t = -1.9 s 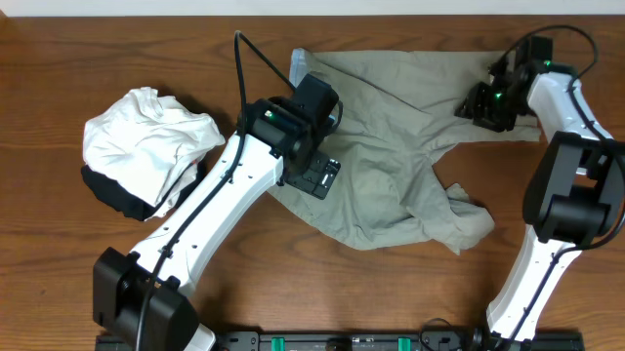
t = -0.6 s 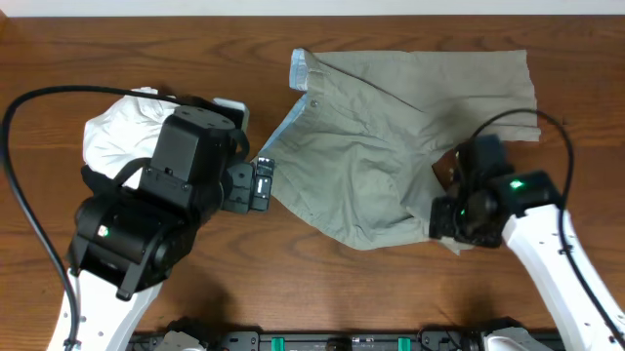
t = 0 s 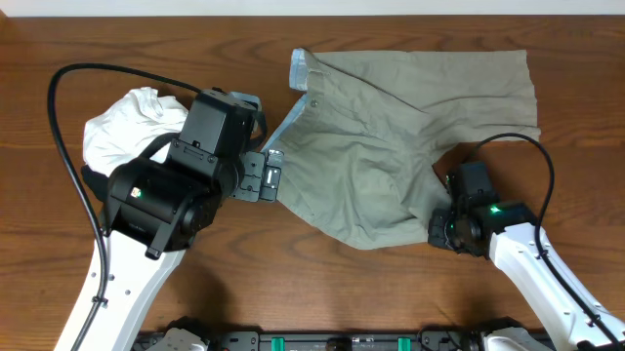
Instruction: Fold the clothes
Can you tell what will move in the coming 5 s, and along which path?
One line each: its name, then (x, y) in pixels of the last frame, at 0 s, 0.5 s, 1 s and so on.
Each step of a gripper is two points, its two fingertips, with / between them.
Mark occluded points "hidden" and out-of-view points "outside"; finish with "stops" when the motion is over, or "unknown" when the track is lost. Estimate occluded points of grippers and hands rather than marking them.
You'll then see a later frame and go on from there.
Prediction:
khaki shorts: (394, 138) (400, 149) (398, 146) (399, 144) (399, 146) stops
robot's left gripper: (212, 151)/(271, 164) (213, 148)/(272, 161) (213, 147)/(272, 160) (213, 147)/(272, 160) (214, 144)/(273, 157) (216, 137)/(276, 150) stops
robot's right gripper: (440, 235)/(444, 235) (454, 203)/(454, 203) (476, 174)/(476, 174) (481, 159)/(509, 171) (471, 193)/(487, 201) (501, 195)/(501, 195) (495, 161)/(505, 168) (474, 185)/(474, 186) (487, 181)/(487, 181) (507, 173)/(510, 174) (499, 202)/(507, 207)

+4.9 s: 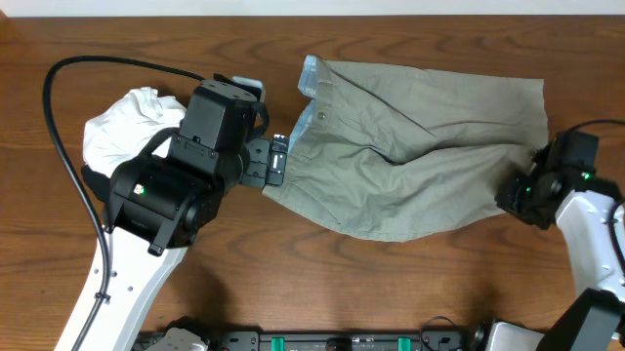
khaki shorts: (404, 146) (404, 146) (404, 146) (406, 148) (412, 156) (414, 158) (415, 161) stops
robot's left gripper: (218, 133)/(277, 145) (218, 133)/(277, 145) (218, 133)/(277, 146) (218, 133)/(277, 146) (218, 132)/(278, 145) (218, 132)/(278, 145) (220, 135)/(279, 147) (247, 178)/(293, 191) (256, 196)/(296, 213) (268, 197)/(287, 205) (265, 203)/(266, 204)
robot's right gripper: (500, 198)/(508, 204) (489, 205)/(508, 219) (494, 206)/(506, 216) (499, 212)/(499, 212) (534, 217)/(534, 217) (523, 223)/(551, 246) (517, 219)/(536, 235) (497, 230)/(526, 253) (499, 230)/(528, 254) (499, 233)/(527, 257) (498, 236)/(527, 261)

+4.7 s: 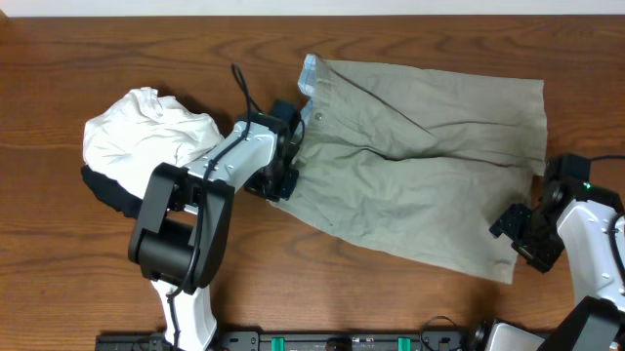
khaki shorts: (415, 164) (412, 165) (408, 165) (404, 161) (391, 163) (366, 180) (365, 172) (358, 169) (355, 168) (358, 169) (388, 172)
robot's left gripper: (270, 197)/(275, 199) (263, 206)/(264, 206) (264, 206)/(265, 206) (262, 211)/(263, 211) (247, 190)/(249, 190) (234, 195)/(235, 195) (243, 152)/(244, 152) (214, 125)/(253, 124) (197, 158)/(243, 156) (205, 172)/(250, 171) (209, 167)/(257, 166)
robot's right gripper: (498, 236)/(527, 260) (495, 241)/(526, 266) (481, 268)/(501, 287) (489, 275)/(489, 275) (519, 243)/(519, 243) (530, 228)/(530, 228) (511, 155)/(511, 155) (463, 133)/(477, 142) (471, 180)/(498, 196) (462, 184)/(471, 190) (525, 186)/(526, 186)

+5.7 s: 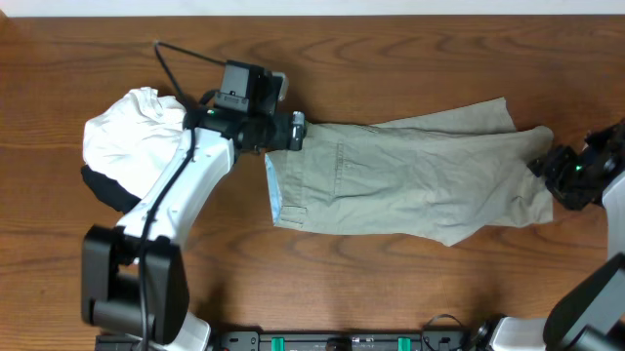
khaki shorts: (407, 175) (407, 175) (407, 175) (407, 175) (400, 175) (395, 175) stops
robot's left gripper: (266, 124)/(306, 129) (282, 118)/(308, 124) (297, 125)/(304, 127) (300, 139)/(301, 139) (286, 140)/(286, 140) stops
robot's right gripper: (530, 164)/(549, 184) (519, 172)/(539, 193) (518, 174)/(538, 194) (519, 174)/(538, 193) (528, 157)/(549, 173) (536, 139)/(555, 156) (506, 124)/(526, 143) (508, 115)/(513, 120) (513, 115)/(521, 126) (497, 112)/(505, 119) (514, 116)/(514, 117)

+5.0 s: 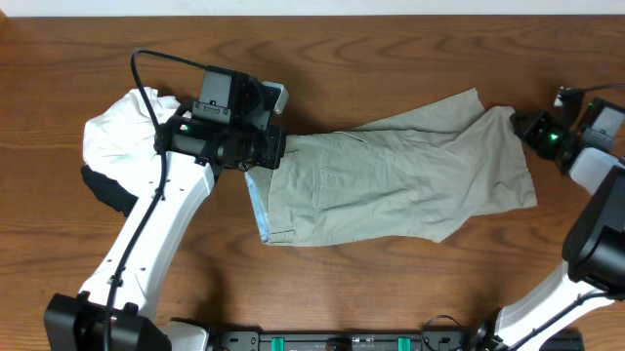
robot's left gripper: (283, 143)/(284, 144) (283, 142)/(284, 143) (283, 142)/(284, 143) (283, 142)/(284, 143) (283, 142)/(284, 142) (262, 160)/(263, 160) (223, 176)/(224, 176) (251, 148)/(273, 150) (263, 141)/(286, 146) (266, 138)/(286, 143) (282, 148)/(283, 148)
robot's right gripper: (514, 116)/(514, 117) (503, 107)/(515, 116) (507, 108)/(512, 111) (505, 114)/(513, 120) (507, 113)/(507, 113) (535, 99)/(535, 99) (527, 96)/(527, 96) (518, 98)/(518, 98) (519, 103)/(519, 103) (519, 107)/(519, 107) (520, 108)/(520, 108)

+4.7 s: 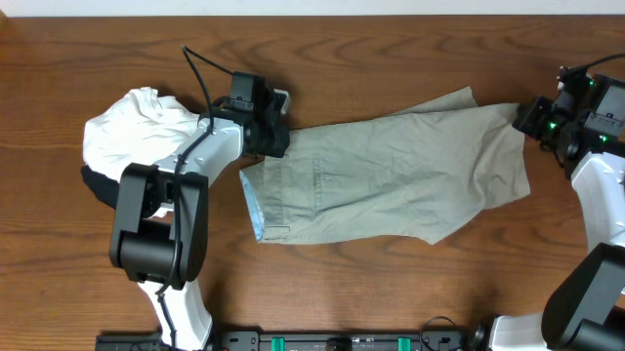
khaki shorts: (389, 171) (386, 173) (384, 176) (382, 179) (375, 181) (364, 184) (363, 184) (363, 184) (365, 184) (378, 183) (407, 181)
robot's left gripper: (278, 141)/(287, 143) (273, 152)/(274, 152) (262, 166)/(263, 166) (251, 176)/(252, 176) (244, 181)/(245, 181) (236, 188)/(237, 187) (216, 195)/(233, 194) (239, 179)/(242, 178) (265, 221)/(268, 221) (266, 200)/(279, 202) (256, 174)/(274, 177)
robot's right gripper: (520, 107)/(520, 107) (520, 108)/(520, 108) (523, 102)/(523, 102) (518, 101)/(518, 101) (517, 101)/(517, 101) (507, 106)/(526, 115) (504, 112)/(519, 121) (464, 129)/(468, 130) (418, 155)/(419, 155) (463, 160)/(463, 160) (496, 160)/(496, 161)

